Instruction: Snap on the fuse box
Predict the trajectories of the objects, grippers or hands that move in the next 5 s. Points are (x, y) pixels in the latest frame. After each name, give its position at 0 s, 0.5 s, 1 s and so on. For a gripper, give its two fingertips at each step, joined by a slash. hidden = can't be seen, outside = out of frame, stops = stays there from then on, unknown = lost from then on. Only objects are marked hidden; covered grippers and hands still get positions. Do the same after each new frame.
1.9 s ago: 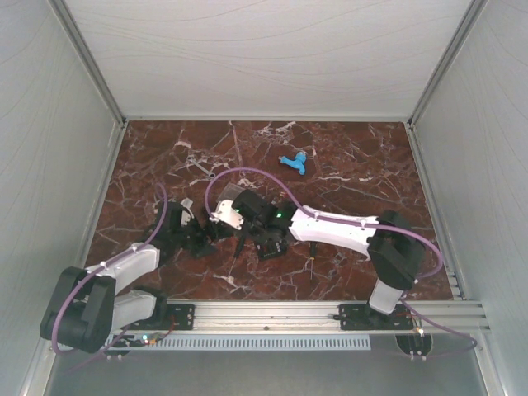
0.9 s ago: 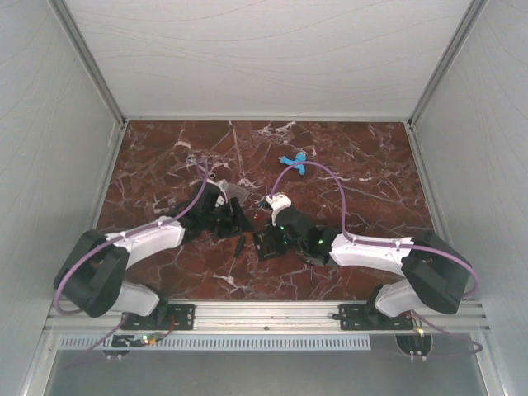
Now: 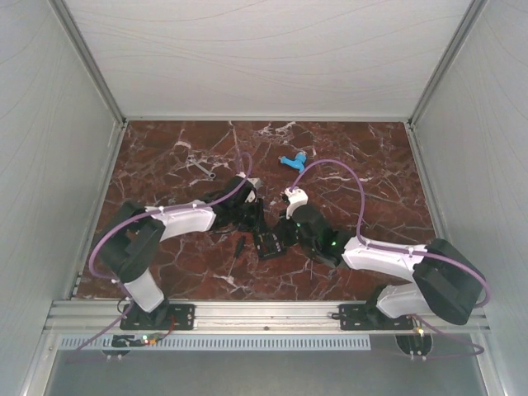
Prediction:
robot's left gripper: (258, 230)/(266, 230) (250, 226)/(259, 225) (237, 229)/(247, 226) (239, 234)/(249, 230) stops
robot's right gripper: (273, 229)/(275, 229) (268, 227)/(269, 226) (263, 226)/(264, 226) (263, 230)/(264, 230) stops

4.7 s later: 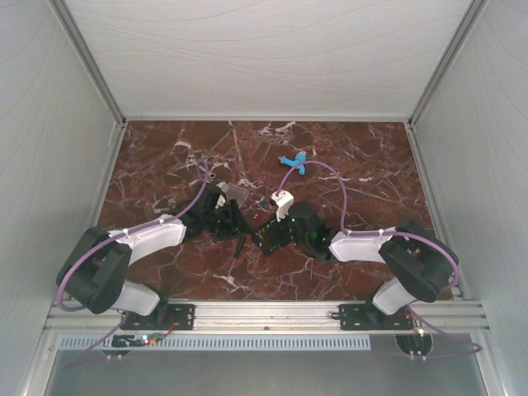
robot's left gripper: (242, 235)/(252, 231) (242, 235)/(252, 231) (243, 237)/(252, 233) (246, 239)/(253, 235) (247, 242)/(254, 238) (248, 242)/(255, 239) stops

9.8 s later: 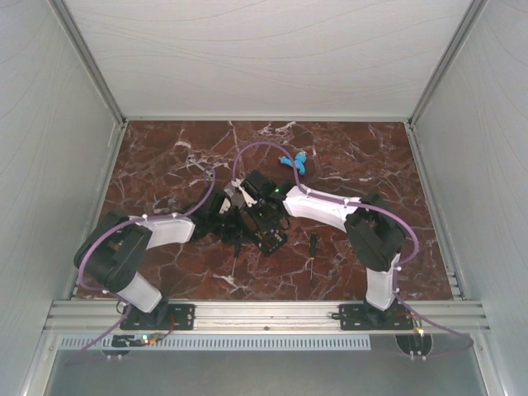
robot's left gripper: (250, 240)/(255, 238) (250, 240)/(255, 238) (250, 240)/(255, 238) (250, 240)/(255, 238) (250, 240)/(255, 238) (250, 240)/(254, 237) (248, 239)/(255, 236) (247, 240)/(255, 236) (241, 238)/(252, 232) (230, 235)/(249, 225) (227, 235)/(248, 225)
robot's right gripper: (261, 234)/(262, 233) (261, 234)/(263, 233) (263, 234)/(264, 233) (264, 237)/(265, 237) (265, 239)/(267, 238) (259, 233)/(262, 231) (277, 225)/(285, 224) (269, 235)/(278, 235) (269, 228)/(280, 226) (275, 199)/(290, 196) (276, 191)/(288, 187)

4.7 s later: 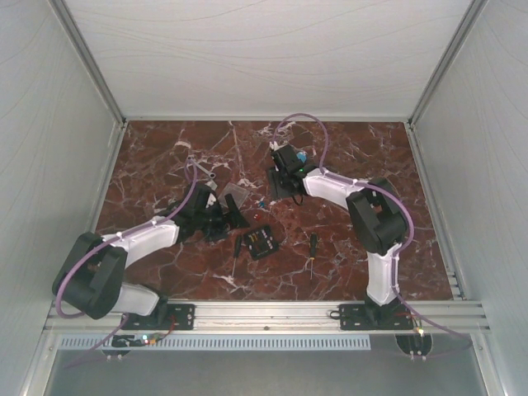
robot's left gripper: (227, 235)/(248, 225) (227, 235)/(248, 225) (228, 234)/(248, 224) (228, 235)/(249, 224) (230, 234)/(250, 224) (232, 232)/(251, 222) (232, 233)/(251, 223) (236, 230)/(252, 220) (240, 221)/(254, 212) (236, 221)/(254, 210) (235, 220)/(253, 210)
robot's right gripper: (275, 195)/(289, 192) (276, 190)/(288, 186) (276, 196)/(285, 192) (278, 197)/(285, 193) (280, 198)/(284, 195) (280, 209)/(285, 206) (281, 210)/(287, 207) (283, 212)/(287, 210) (281, 213)/(290, 208) (278, 210)/(289, 207) (278, 207)/(286, 205)

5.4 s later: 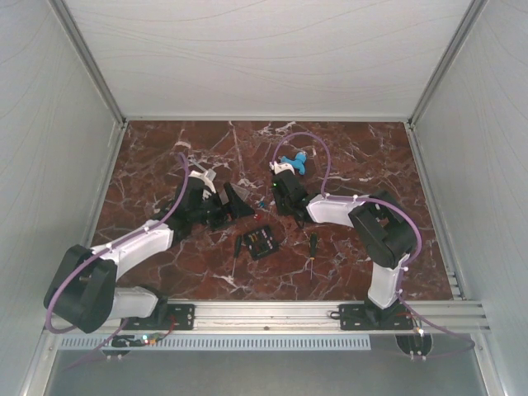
robot's left gripper: (235, 221)/(253, 210) (236, 220)/(253, 210) (241, 213)/(251, 205) (250, 205)/(255, 201) (259, 208)/(261, 206) (260, 208)/(261, 207) (260, 208)/(260, 208) (256, 208)/(256, 207) (249, 197)/(249, 197) stops
robot's right gripper: (280, 207)/(286, 205) (282, 210)/(287, 209) (274, 203)/(277, 200) (259, 210)/(262, 207) (258, 213)/(261, 209) (258, 212)/(261, 208) (258, 212)/(261, 208) (261, 203)/(270, 198) (255, 201)/(260, 202) (250, 200)/(252, 201) (251, 201)/(251, 201)

